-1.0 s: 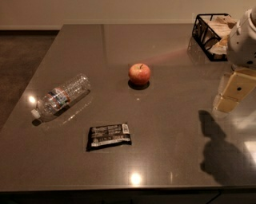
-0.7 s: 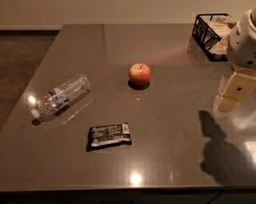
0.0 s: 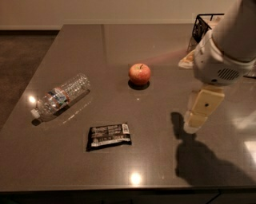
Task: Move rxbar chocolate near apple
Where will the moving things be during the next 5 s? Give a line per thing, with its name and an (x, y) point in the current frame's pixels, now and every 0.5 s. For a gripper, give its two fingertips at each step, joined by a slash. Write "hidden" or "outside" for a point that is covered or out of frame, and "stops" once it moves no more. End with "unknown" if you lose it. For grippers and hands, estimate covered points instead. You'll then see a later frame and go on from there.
black chocolate RXBAR: (110, 136) (110, 136) (110, 136) (110, 136) (110, 136) (110, 136) (113, 135) (124, 128) (145, 118) (151, 108) (157, 99)
robot gripper: (190, 130)/(180, 64) (162, 140)/(151, 76) (144, 147)/(136, 87) (133, 154)/(126, 96) (125, 159)/(119, 104) (121, 157)/(115, 112) (121, 142)/(119, 122) (133, 133)/(131, 116) (153, 118)/(151, 106) (158, 108)/(157, 98) (164, 98)/(164, 89)

